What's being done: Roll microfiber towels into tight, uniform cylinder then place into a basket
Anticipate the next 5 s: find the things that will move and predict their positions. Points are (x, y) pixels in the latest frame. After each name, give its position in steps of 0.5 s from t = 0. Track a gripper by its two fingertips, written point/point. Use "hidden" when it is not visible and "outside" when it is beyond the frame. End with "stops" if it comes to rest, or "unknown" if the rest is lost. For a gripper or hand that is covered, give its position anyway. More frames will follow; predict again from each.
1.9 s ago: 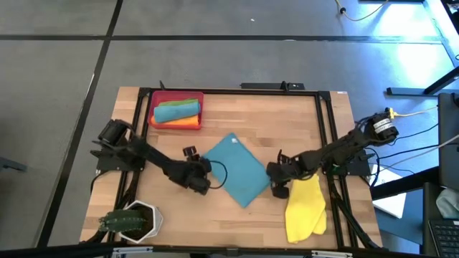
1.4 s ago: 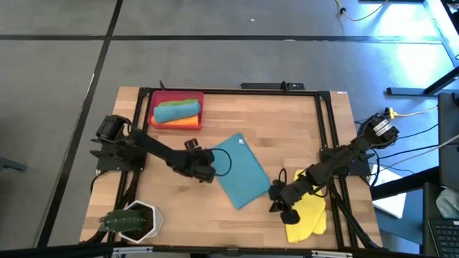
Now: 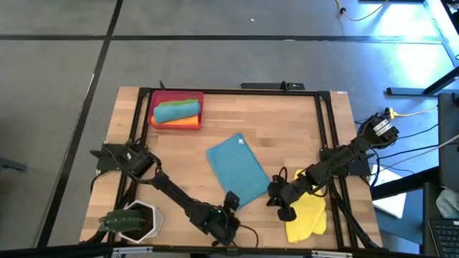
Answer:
blue microfiber towel: (239, 171) (238, 174) (236, 177) (235, 180) (231, 182) stops
robot's left gripper: (239, 204)/(234, 213) (239, 204)/(236, 208) (238, 208)/(238, 208) (228, 218)/(228, 218) (221, 217)/(221, 217) (219, 213)/(219, 213) (220, 210)/(220, 210) (220, 207)/(220, 207) stops
robot's right gripper: (268, 206)/(268, 206) (268, 206)/(268, 206) (268, 207)/(268, 206) (264, 216)/(261, 207) (257, 213)/(254, 202) (258, 216)/(254, 206) (257, 215)/(254, 205) (255, 216)/(253, 205) (253, 217)/(250, 207) stops

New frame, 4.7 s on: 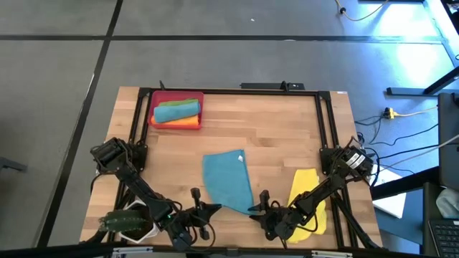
blue microfiber towel: (228, 181) (228, 181) (227, 185) (223, 194) (219, 188) (219, 185) (221, 180) stops
robot's left gripper: (221, 206)/(221, 206) (221, 206)/(221, 206) (219, 212)/(219, 212) (210, 218)/(210, 218) (200, 191)/(200, 191) (198, 174)/(198, 174) (203, 164)/(203, 164) (200, 163)/(202, 168) (207, 177)/(210, 183) (203, 190)/(205, 194) (231, 205)/(231, 205)
robot's right gripper: (252, 214)/(250, 208) (251, 213)/(250, 209) (251, 215)/(251, 215) (247, 223)/(247, 223) (238, 190)/(238, 190) (236, 173)/(236, 173) (238, 166)/(238, 165) (239, 166)/(239, 160) (245, 183)/(244, 176) (248, 188)/(247, 183) (252, 191)/(251, 186)

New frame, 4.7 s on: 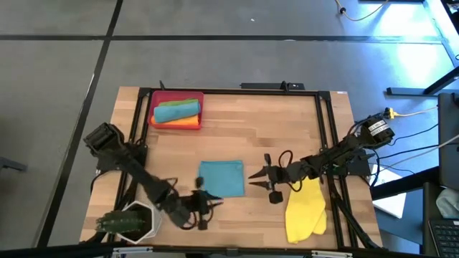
blue microfiber towel: (222, 179) (222, 179) (222, 179) (222, 179) (222, 178) (222, 172) (223, 168) stops
robot's left gripper: (221, 199)/(222, 202) (224, 199)/(224, 199) (213, 183)/(213, 184) (214, 176)/(214, 176) (210, 171)/(210, 171) (210, 165)/(210, 165) (217, 170)/(218, 173) (211, 179)/(211, 186) (204, 184)/(203, 190) (206, 177)/(204, 183) (206, 177)/(204, 182)
robot's right gripper: (249, 184)/(249, 180) (253, 193)/(252, 188) (247, 180)/(247, 175) (239, 183)/(239, 178) (235, 170)/(236, 166) (236, 162)/(237, 158) (237, 156)/(239, 153) stops

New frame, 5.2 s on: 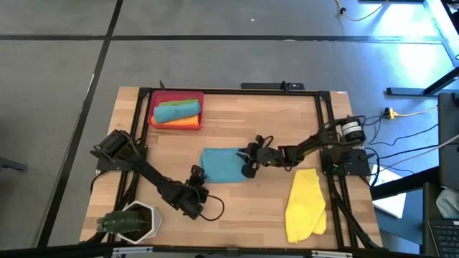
blue microfiber towel: (223, 166) (223, 166) (223, 166) (222, 166) (221, 167) (220, 169) (219, 170) (220, 171) (225, 176) (227, 182) (227, 183)
robot's left gripper: (205, 178)/(204, 181) (204, 180)/(204, 180) (205, 181)/(205, 181) (205, 181)/(205, 181) (204, 184)/(204, 184) (205, 184)/(205, 184) (205, 184)/(205, 184) (204, 185)/(204, 185) (204, 189)/(204, 189) (201, 195)/(201, 195) (204, 196)/(204, 196)
robot's right gripper: (237, 155)/(238, 151) (240, 184)/(239, 172) (244, 187)/(243, 175) (240, 185)/(239, 176) (241, 181)/(240, 174) (241, 183)/(241, 173) (242, 184)/(241, 174) (242, 181)/(242, 178) (247, 190)/(247, 190) (246, 200)/(246, 199) (245, 200)/(245, 200)

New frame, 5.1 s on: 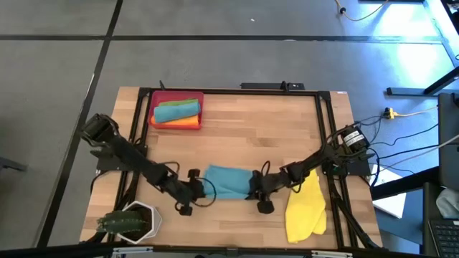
blue microfiber towel: (227, 183) (227, 184) (225, 183) (222, 176) (219, 174) (218, 174) (216, 174) (216, 173) stops
robot's left gripper: (205, 197)/(205, 197) (206, 201)/(206, 201) (202, 191)/(202, 191) (198, 184)/(198, 184) (200, 181)/(200, 181) (208, 188)/(208, 188) (210, 183)/(210, 184) (203, 181)/(203, 181) stops
robot's right gripper: (246, 200)/(246, 200) (244, 196)/(244, 196) (246, 199)/(246, 198) (244, 184)/(244, 184) (240, 184)/(241, 182) (238, 181)/(239, 179) (237, 180)/(238, 178) (230, 179)/(230, 175) (229, 194)/(227, 184) (224, 177)/(224, 174) (225, 169)/(225, 168)

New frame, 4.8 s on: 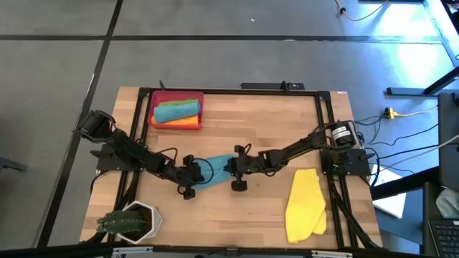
robot's left gripper: (204, 180)/(204, 180) (207, 177)/(206, 181) (212, 186)/(211, 190) (213, 176)/(211, 183) (212, 168)/(210, 176) (210, 174)/(209, 176) (208, 178)/(208, 178) (209, 183)/(209, 183) (209, 185)/(209, 185) (207, 187)/(207, 187) (206, 188)/(206, 188)
robot's right gripper: (224, 170)/(224, 168) (226, 170)/(226, 168) (226, 169)/(226, 168) (226, 168)/(227, 167) (226, 168)/(227, 167) (227, 168)/(227, 167) (230, 171)/(230, 169) (230, 190)/(228, 179) (230, 184)/(229, 173) (230, 180)/(229, 178) (229, 182)/(229, 182)

